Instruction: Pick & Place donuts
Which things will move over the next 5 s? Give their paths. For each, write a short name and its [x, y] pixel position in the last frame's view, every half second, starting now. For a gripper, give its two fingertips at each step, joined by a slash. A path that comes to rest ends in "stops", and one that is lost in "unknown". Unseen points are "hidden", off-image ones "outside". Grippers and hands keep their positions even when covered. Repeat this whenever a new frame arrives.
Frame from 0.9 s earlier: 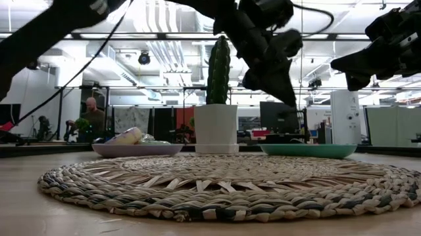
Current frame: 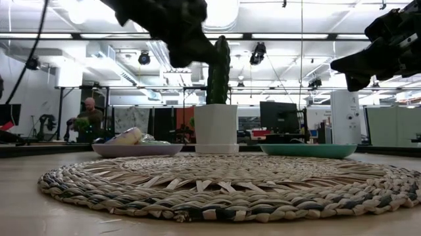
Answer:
robot's left gripper: [224, 59]/[224, 59] [209, 23]/[209, 23] [212, 2]/[212, 2] [213, 4]/[213, 4] outside [146, 8]/[146, 8] [121, 21]/[121, 21] [105, 27]/[105, 27] [101, 43]/[101, 43] [99, 55]/[99, 55] [99, 57]/[99, 57]

